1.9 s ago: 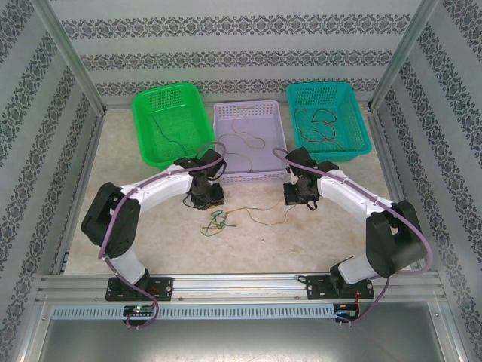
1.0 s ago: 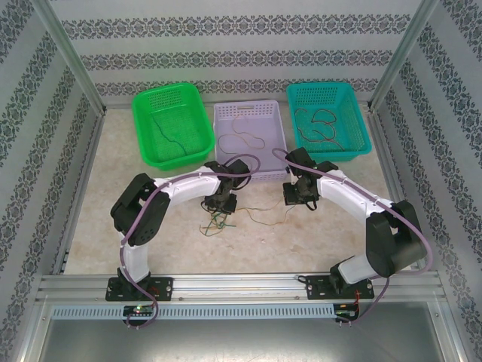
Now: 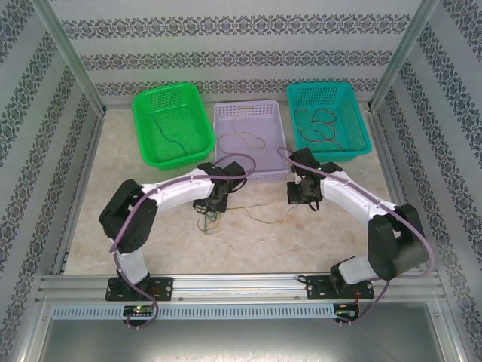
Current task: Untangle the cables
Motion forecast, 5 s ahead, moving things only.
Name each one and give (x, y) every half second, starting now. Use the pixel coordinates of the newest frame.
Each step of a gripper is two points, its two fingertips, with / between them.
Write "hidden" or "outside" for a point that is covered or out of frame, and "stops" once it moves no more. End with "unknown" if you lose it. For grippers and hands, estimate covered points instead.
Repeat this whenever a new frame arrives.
green cable: (208, 219) (182, 209) (154, 207) (130, 200) (127, 188) (164, 171) (204, 157) (216, 151) (227, 149) (228, 144) (226, 138)
yellow cable: (255, 213) (256, 201) (247, 199) (252, 202) (268, 208) (277, 212) stops
robot's left gripper: (208, 207)/(208, 207) (178, 199)/(178, 199) (146, 198)/(146, 198) (113, 195)/(113, 195) (102, 186)/(102, 186) (171, 165)/(171, 165) (204, 152)/(204, 152) (215, 145)/(215, 145) (219, 147)/(219, 147) (228, 172)/(228, 172) (212, 150)/(212, 150)
robot's right gripper: (297, 198)/(297, 198) (318, 195)/(319, 195) (326, 194)/(327, 194) (331, 194)/(332, 194) (341, 195)/(342, 195) (322, 189)/(330, 192) (262, 157)/(272, 158) (224, 162)/(232, 165) (232, 163)/(233, 163) (264, 153)/(265, 152) (273, 184)/(274, 184)

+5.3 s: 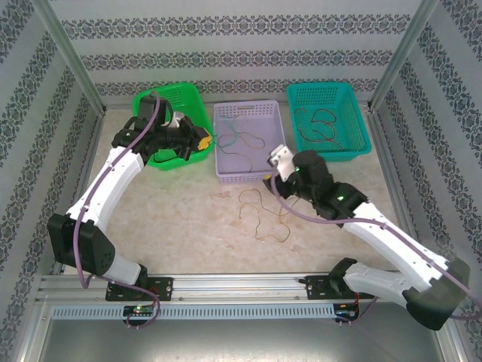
green cable: (225, 134) (238, 143) (244, 148) (244, 148) (243, 149) (250, 150) (253, 143) (271, 138) (263, 140) (255, 142) (253, 139)
robot's left gripper: (211, 140)/(211, 140) (227, 136)/(227, 136) (230, 142)/(231, 142) (231, 142)/(231, 142) (232, 142)/(232, 141) (235, 142)/(235, 142) (228, 136)/(228, 136) (220, 153)/(220, 153) (214, 142)/(227, 129) (240, 154)/(242, 135) (243, 150)/(243, 144)
robot's right gripper: (268, 176)/(280, 166) (248, 112)/(258, 108) (230, 124)/(237, 123) (228, 131)/(232, 131) (231, 131)/(231, 131) (254, 128)/(254, 128) (256, 124)/(256, 124) (296, 131)/(296, 131) (279, 116)/(279, 117) (262, 122)/(263, 122) (259, 128)/(259, 128)

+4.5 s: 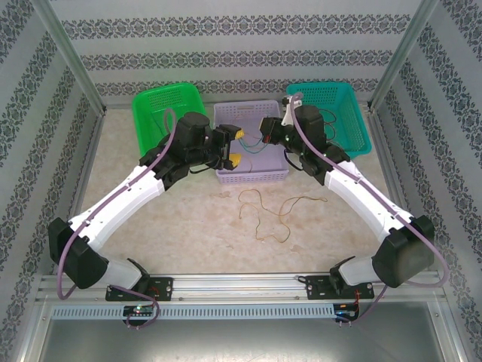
green cable: (255, 142) (253, 139) (249, 136) (244, 134) (238, 115) (240, 108) (251, 119) (263, 130) (252, 140) (212, 145) (193, 141)
robot's left gripper: (240, 154)/(242, 135) (243, 150)/(243, 144) (225, 126)/(225, 126) (227, 135)/(227, 134) (225, 125)/(225, 125) (216, 115)/(217, 115) (222, 122)/(222, 122) (254, 155)/(255, 155) (268, 162)/(268, 162) (200, 126)/(200, 126) (163, 125)/(163, 125)
robot's right gripper: (263, 122)/(263, 122) (259, 128)/(259, 128) (262, 138)/(262, 138) (254, 174)/(255, 175) (255, 166)/(256, 171) (266, 132)/(282, 137) (250, 108)/(259, 107) (271, 73)/(272, 73) (261, 80)/(262, 80) (291, 82)/(309, 89) (283, 118)/(300, 124)

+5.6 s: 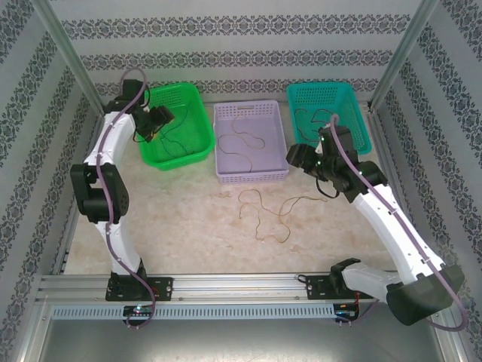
yellow cable: (274, 213) (274, 213) (274, 213) (274, 213) (269, 214) (261, 218) (258, 219) (255, 218) (277, 158) (286, 128) (285, 126)
robot's left gripper: (157, 134)/(170, 122) (212, 194)/(221, 184) (235, 213)/(239, 204) (239, 224)/(244, 217) (232, 221)/(232, 221) (188, 238)/(188, 238) (186, 236)/(186, 236) (187, 233)/(187, 233) (177, 213)/(177, 213) (143, 226)/(143, 226) (121, 237)/(121, 237)
robot's right gripper: (292, 154)/(307, 162) (295, 188)/(307, 195) (275, 197)/(288, 201) (278, 196)/(290, 199) (277, 197)/(290, 200) (255, 199)/(268, 195) (257, 197)/(267, 194) (261, 196)/(262, 196) (332, 97)/(333, 97) (386, 35)/(387, 35) (405, 32)/(405, 32)

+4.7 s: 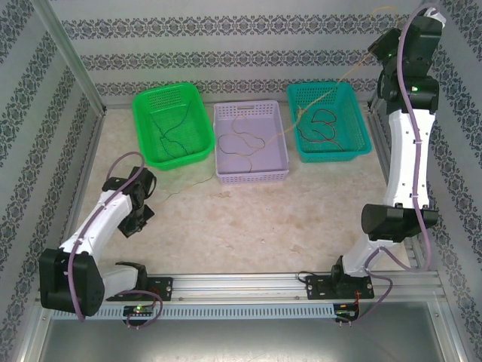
yellow cable: (286, 125) (284, 126) (278, 124) (276, 129) (281, 112) (268, 101) (259, 105) (259, 117) (257, 131) (255, 144) (253, 145)
robot's left gripper: (135, 229)/(135, 229) (118, 237)/(118, 237) (108, 230)/(108, 230) (144, 201)/(144, 201) (215, 145)/(215, 145) (241, 129)/(241, 129) (237, 144)/(238, 144) (243, 155)/(243, 155) (234, 156)/(250, 151) (222, 140)/(240, 134) (194, 161)/(212, 154)
robot's right gripper: (393, 36)/(393, 36) (413, 34)/(413, 34) (425, 34)/(425, 35) (378, 10)/(378, 10) outside outside (280, 19)/(280, 19) (271, 59)/(271, 59) (263, 86)/(263, 86) (261, 105)/(261, 105) (257, 119)/(265, 123)

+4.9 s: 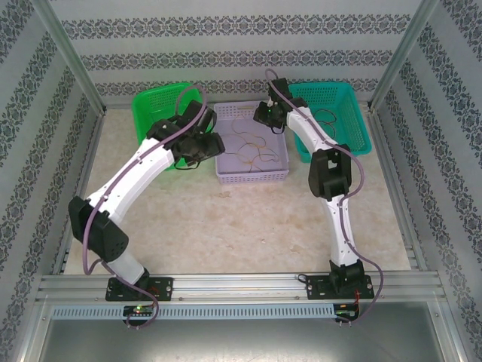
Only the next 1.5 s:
robot's left gripper: (200, 156)/(217, 149) (144, 175)/(171, 158) (111, 202)/(141, 193) (125, 189)/(152, 183)
robot's right gripper: (258, 118)/(262, 120) (280, 98)/(306, 107) (326, 174)/(354, 180) (320, 167)/(346, 171)

